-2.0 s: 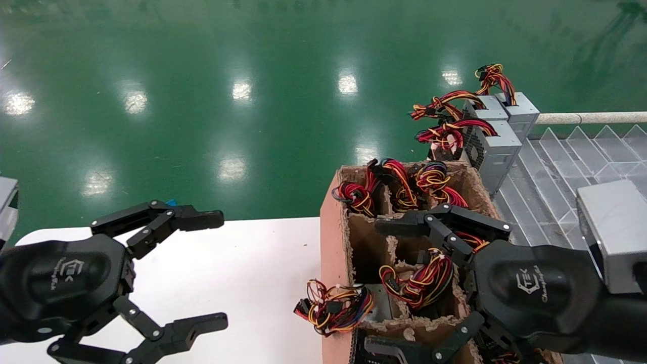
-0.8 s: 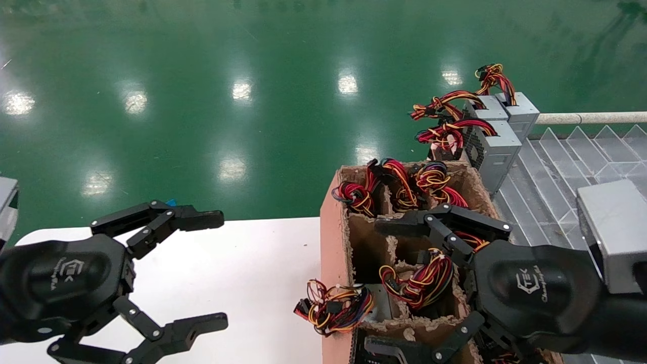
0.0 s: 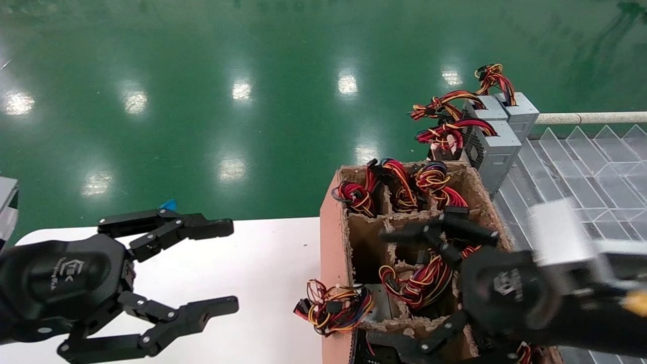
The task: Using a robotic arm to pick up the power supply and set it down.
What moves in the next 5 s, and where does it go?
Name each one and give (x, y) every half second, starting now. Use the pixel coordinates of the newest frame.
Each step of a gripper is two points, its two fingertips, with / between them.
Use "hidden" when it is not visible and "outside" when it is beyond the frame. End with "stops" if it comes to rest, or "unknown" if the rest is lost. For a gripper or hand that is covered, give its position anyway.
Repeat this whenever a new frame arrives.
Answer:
grey power supply with coloured cables: (384, 361) (384, 361) (384, 361) (384, 361) (382, 362) (385, 362) (390, 357) (400, 322) (408, 249) (454, 211) (499, 173)
robot's left gripper: (232, 308)/(229, 227) (241, 284)/(239, 243) (243, 268)/(242, 257) stops
robot's right gripper: (379, 328)/(387, 252) outside/(374, 297) outside/(372, 322) outside/(366, 329) outside/(363, 337) outside/(370, 334) (384, 328)/(386, 296) (420, 232)/(420, 197) (482, 65)/(488, 27) outside outside

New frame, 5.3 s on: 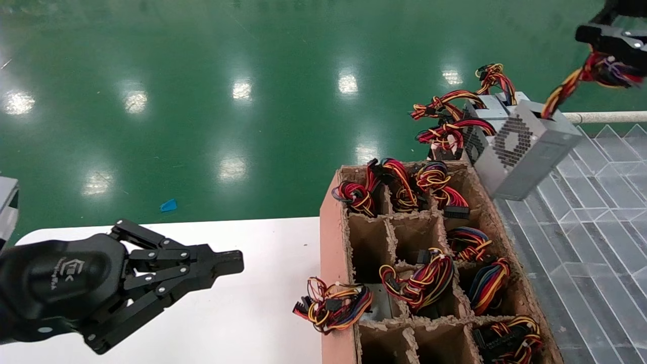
grey power supply with coloured cables: (527, 151) (524, 161) (520, 171) (513, 180) (508, 185) stops
robot's left gripper: (243, 265)/(243, 260) (243, 265)/(243, 260) (243, 265)/(243, 260) (243, 265)/(243, 260) (243, 265)/(243, 260) (243, 265)/(243, 260) (243, 265)/(243, 260) (243, 265)/(243, 260) (243, 265)/(243, 260) (242, 277)/(241, 249) (236, 299)/(233, 232)
robot's right gripper: (597, 31)/(615, 13) (592, 71)/(609, 55) (580, 86)/(597, 71) (537, 100)/(552, 86) (518, 112)/(532, 98) (524, 107)/(539, 91) (541, 80)/(568, 52) (521, 92)/(553, 52) (479, 129)/(505, 84) (436, 189)/(453, 135) (396, 293)/(403, 214)

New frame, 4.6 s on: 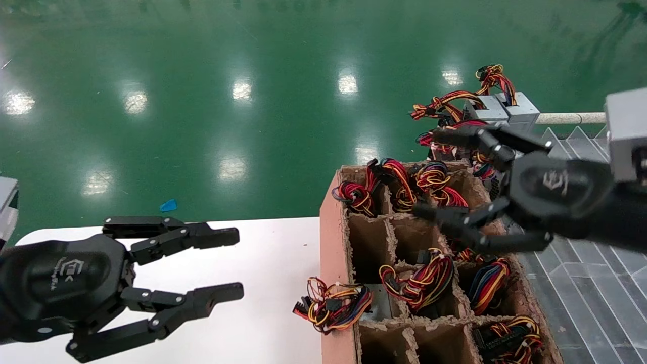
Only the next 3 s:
robot's left gripper: (241, 281)/(240, 246) (233, 304)/(231, 229) (226, 318)/(224, 221) stops
robot's right gripper: (428, 206)/(443, 148) (390, 316)/(395, 230) (384, 345)/(387, 250) (386, 335)/(390, 243) stops

